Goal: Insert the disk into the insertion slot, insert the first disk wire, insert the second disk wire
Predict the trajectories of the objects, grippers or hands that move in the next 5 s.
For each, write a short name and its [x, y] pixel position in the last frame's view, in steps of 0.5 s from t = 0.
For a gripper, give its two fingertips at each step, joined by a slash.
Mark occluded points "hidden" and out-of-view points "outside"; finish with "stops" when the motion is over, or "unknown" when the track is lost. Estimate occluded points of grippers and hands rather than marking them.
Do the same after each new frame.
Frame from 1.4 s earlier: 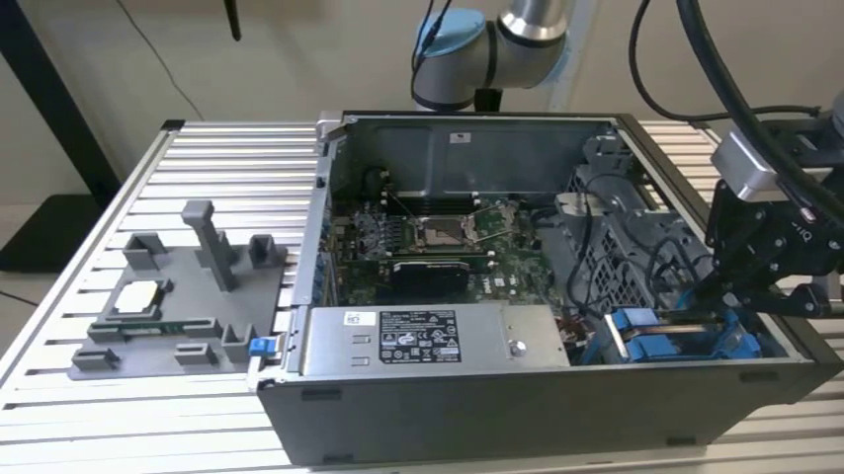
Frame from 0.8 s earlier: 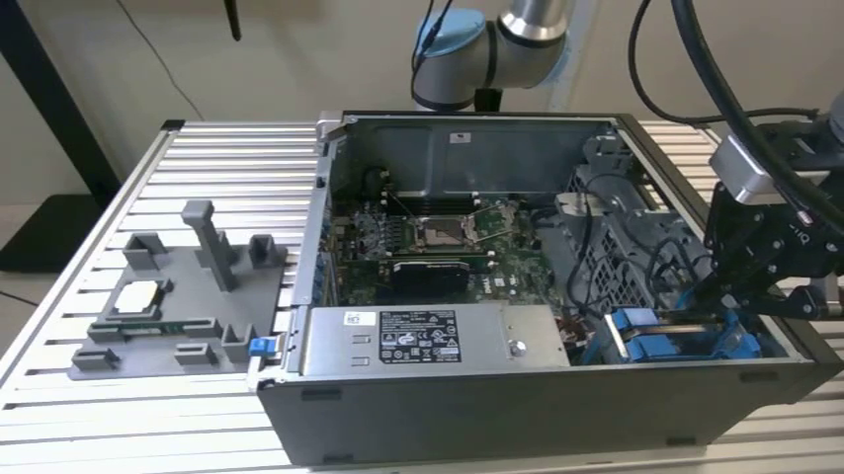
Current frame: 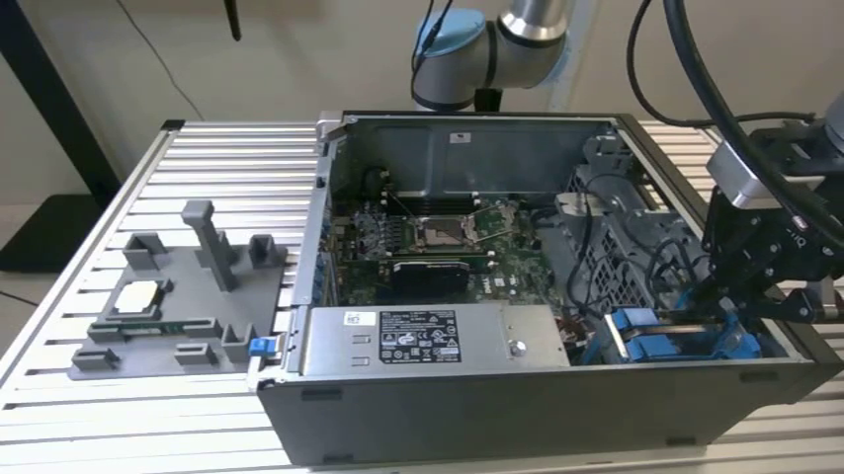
gripper: [705, 303]/[705, 303] [704, 303]/[704, 303] [704, 302]/[704, 302] [703, 302]/[703, 302] [701, 306]/[701, 306] [698, 308]/[698, 308] [687, 260]/[733, 342] [693, 252]/[741, 334] [699, 243]/[749, 326] [704, 235]/[756, 318] [705, 234]/[757, 317]

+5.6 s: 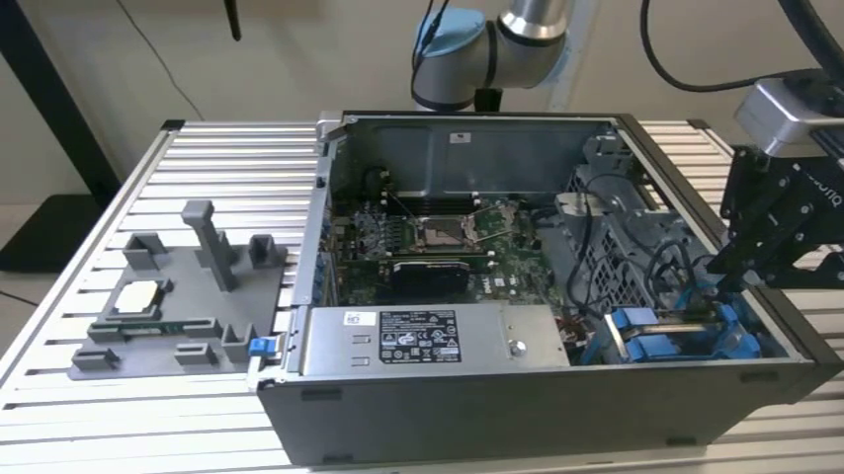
gripper: [709, 228]/[763, 312] [711, 226]/[765, 310] [724, 226]/[781, 309] [744, 225]/[804, 308] [750, 225]/[811, 308] [743, 226]/[802, 308] [736, 223]/[792, 306] [736, 223]/[787, 306] [738, 225]/[786, 307] stops

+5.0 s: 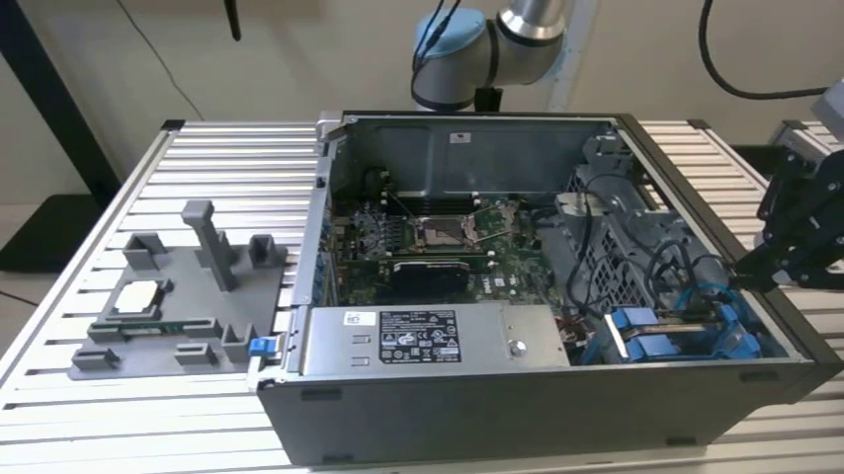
gripper: [739, 230]/[786, 312] [737, 232]/[784, 314] [736, 233]/[784, 315] [735, 232]/[782, 314] [734, 232]/[782, 315] [733, 233]/[781, 315] [732, 233]/[781, 315] [742, 279]/[742, 279] stops

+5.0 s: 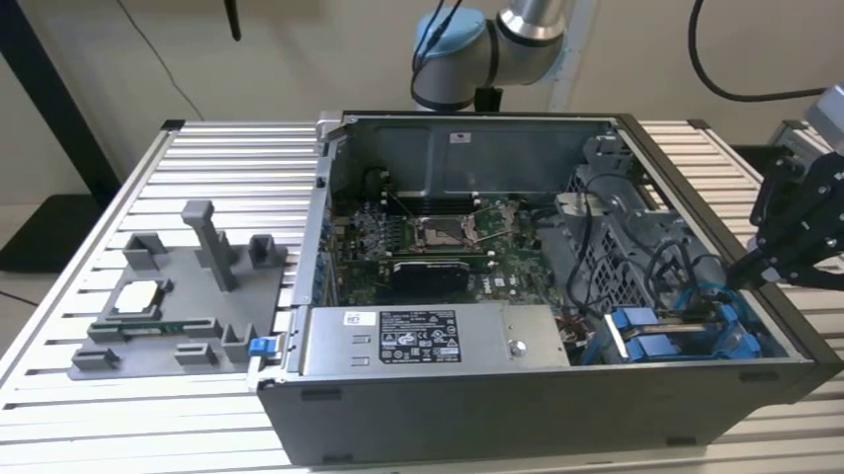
black disk power cable: [684, 267] [681, 264] [677, 261] [672, 260] [667, 258] [661, 260] [656, 262] [654, 265] [656, 267] stops
gripper: [741, 278]/[741, 278] [736, 271]/[736, 271] [729, 265]/[729, 265] [720, 260]/[720, 260] [708, 256]/[708, 256] [693, 256]/[693, 256] [679, 258]/[679, 258] [677, 270]/[677, 270] [679, 282]/[679, 282] [684, 286]/[684, 286] [689, 289]/[689, 289]

